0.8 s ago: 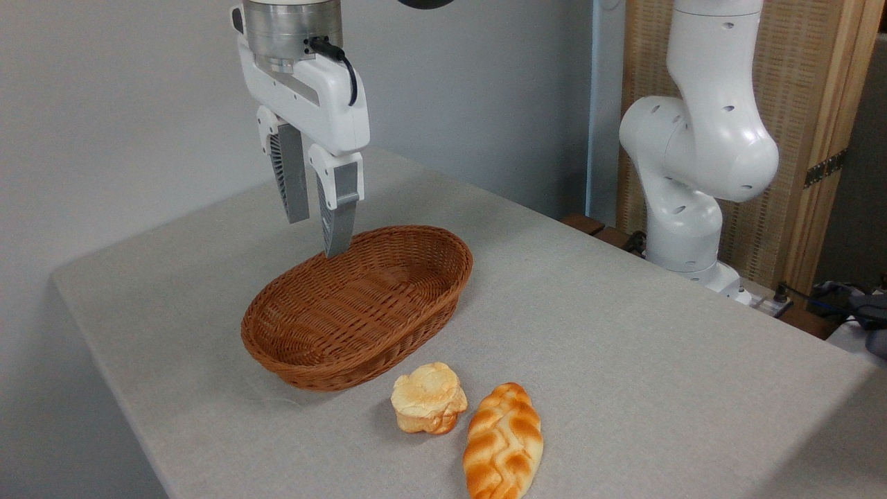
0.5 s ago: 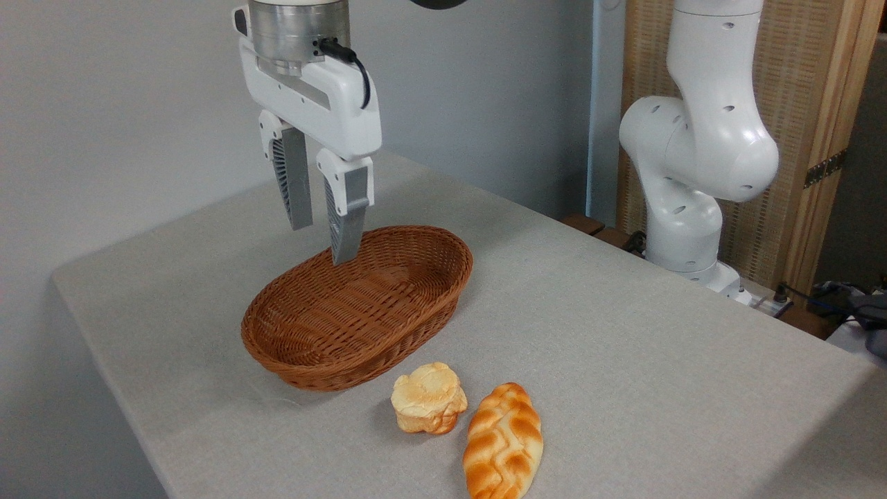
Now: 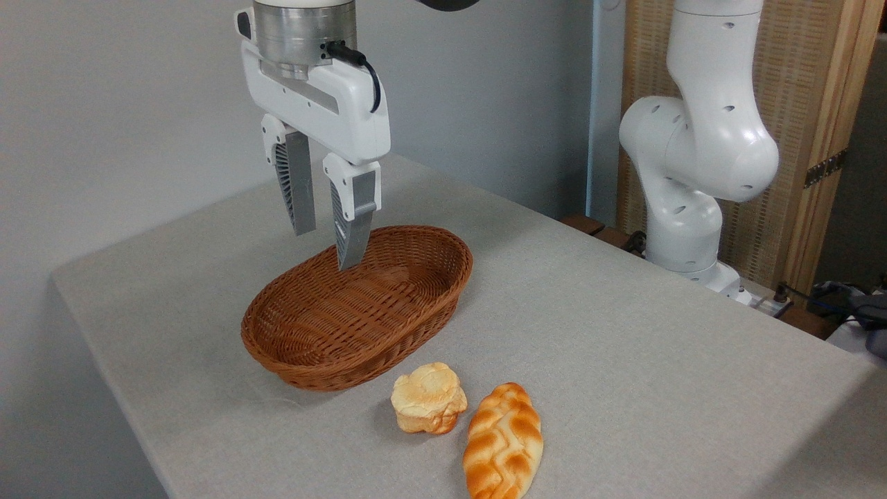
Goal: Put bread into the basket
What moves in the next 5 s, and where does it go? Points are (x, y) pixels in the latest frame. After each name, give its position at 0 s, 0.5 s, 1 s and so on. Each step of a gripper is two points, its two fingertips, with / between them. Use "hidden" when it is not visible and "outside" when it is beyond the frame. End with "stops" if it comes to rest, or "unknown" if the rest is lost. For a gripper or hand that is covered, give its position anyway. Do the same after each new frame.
small round bread roll: (428, 399) (428, 399) (428, 399) (428, 399) (428, 399) (428, 399) (429, 400) (430, 401) (429, 402) (423, 396) (411, 377)
robot gripper: (349, 268)/(305, 231) (351, 269)/(309, 233) (369, 304)/(360, 258) (392, 338)/(407, 287) (405, 377)/(430, 325) (414, 413)/(448, 359) (415, 428)/(450, 372) (418, 431)/(450, 375) (421, 426)/(448, 380) (421, 408)/(438, 379) (409, 385)/(424, 360)

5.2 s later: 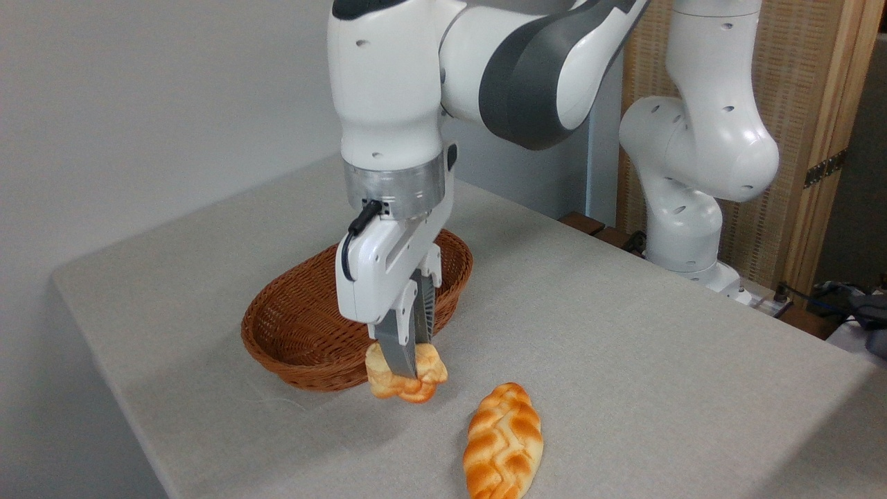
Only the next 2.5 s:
small round bread roll: (406, 370) (355, 317) (333, 291) (328, 287) (341, 308) (340, 319)
robot gripper: (405, 376)/(419, 352) (358, 322)/(360, 301) (342, 292)/(337, 274) (345, 284)/(323, 266) (355, 292)/(319, 261) (355, 299)/(315, 266)

